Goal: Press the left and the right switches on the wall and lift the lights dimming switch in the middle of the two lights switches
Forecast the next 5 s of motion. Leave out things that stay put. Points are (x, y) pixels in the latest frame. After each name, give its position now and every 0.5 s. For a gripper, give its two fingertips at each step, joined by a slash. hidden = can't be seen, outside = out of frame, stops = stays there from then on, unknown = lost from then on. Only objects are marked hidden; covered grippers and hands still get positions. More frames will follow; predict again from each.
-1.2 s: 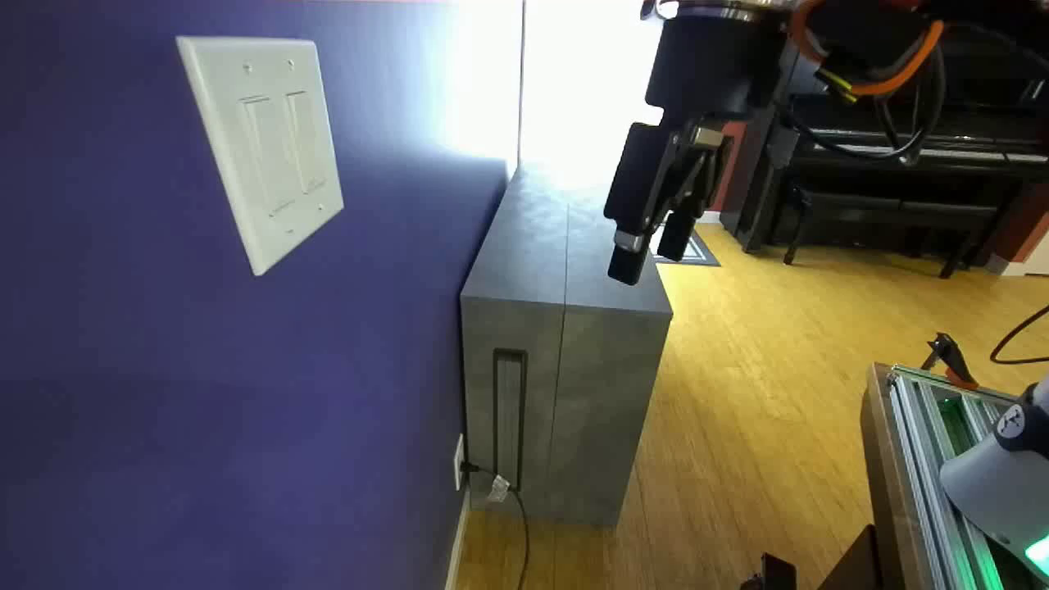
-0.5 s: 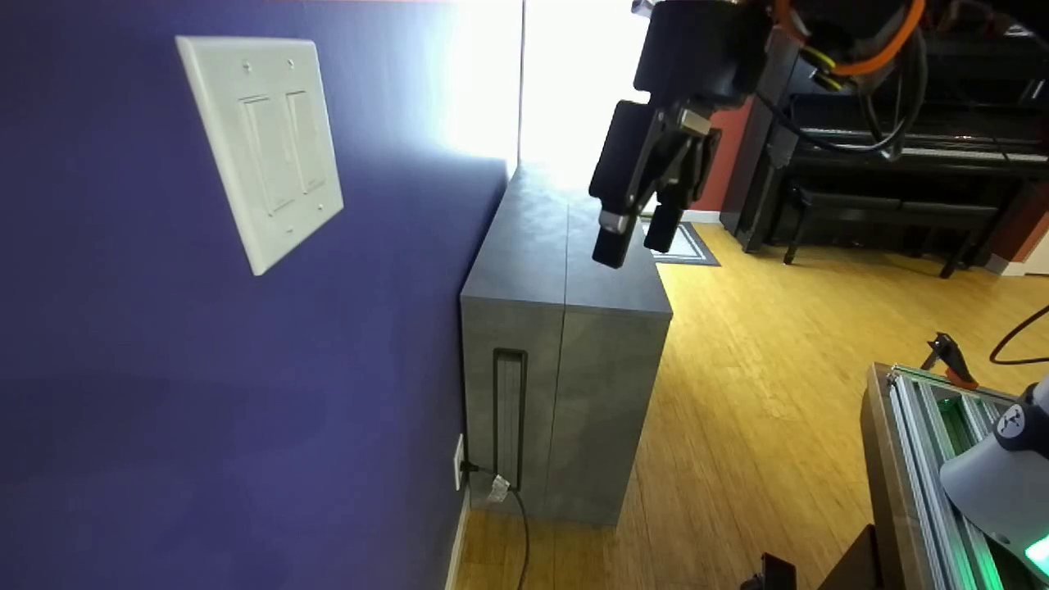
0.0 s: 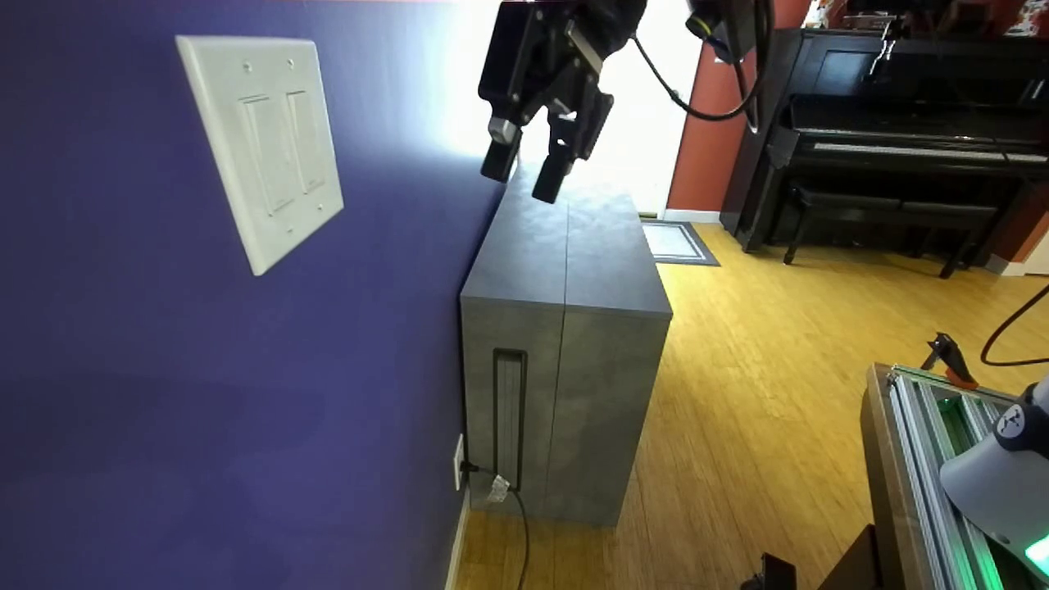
gripper: (543, 200)/(496, 180) (421, 155)/(398, 139) (352, 131)/(351, 130) (317, 126)/(317, 126) (320, 142)/(319, 141) (371, 140)/(370, 139) (355, 123)/(354, 122) (296, 130)/(294, 129) (280, 133)/(278, 132) (312, 166)/(311, 165) (325, 173)/(324, 172)

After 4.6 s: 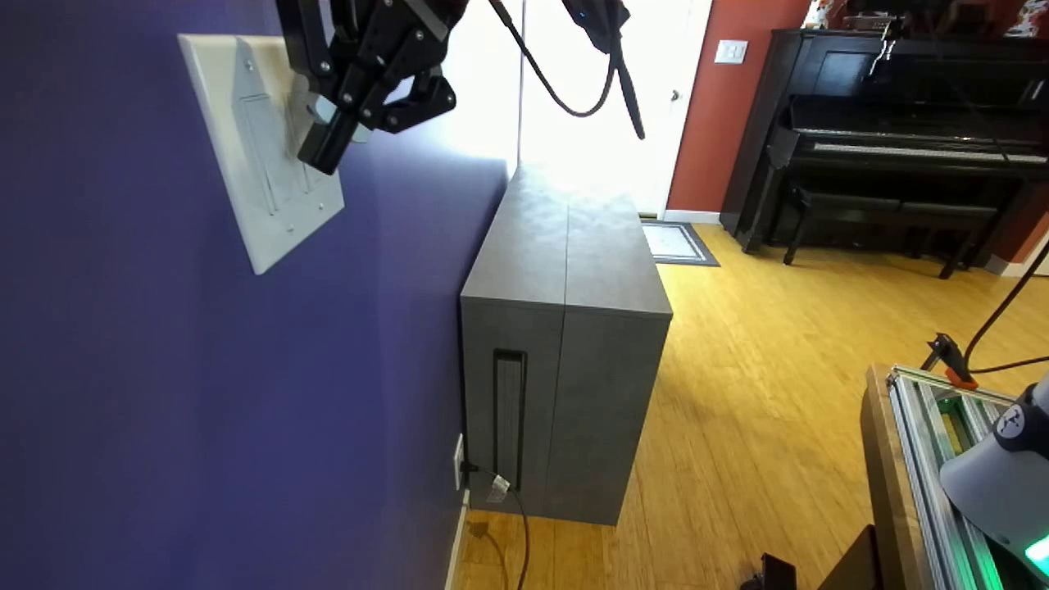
gripper: (315, 168)/(314, 167) (326, 171)/(325, 171) (319, 163)/(318, 162) (313, 172)/(312, 171) (304, 173)/(303, 173) (304, 174)/(303, 174) (303, 173)/(302, 172) (301, 166)/(300, 165) (300, 160)/(299, 160) (299, 157)/(298, 156) (357, 137)/(356, 136)

